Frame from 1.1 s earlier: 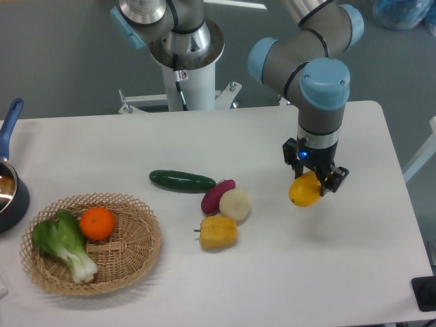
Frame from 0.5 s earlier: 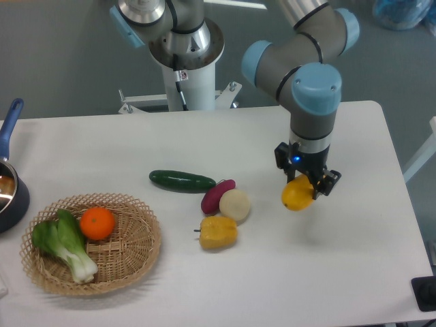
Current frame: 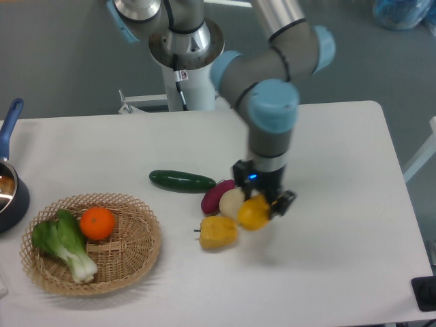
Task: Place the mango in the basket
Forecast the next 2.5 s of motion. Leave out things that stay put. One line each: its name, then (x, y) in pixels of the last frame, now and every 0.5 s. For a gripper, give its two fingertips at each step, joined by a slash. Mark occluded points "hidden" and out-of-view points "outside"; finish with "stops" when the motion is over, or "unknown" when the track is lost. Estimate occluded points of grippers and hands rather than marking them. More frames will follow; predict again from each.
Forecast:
yellow mango: (256, 211) (192, 230) (129, 249) (119, 250) (123, 248) (123, 248)
gripper: (278, 210)/(264, 201) (186, 255)/(172, 244) (131, 265)/(114, 252) (127, 264)/(97, 241) (158, 260)/(125, 243) (230, 251)/(194, 234)

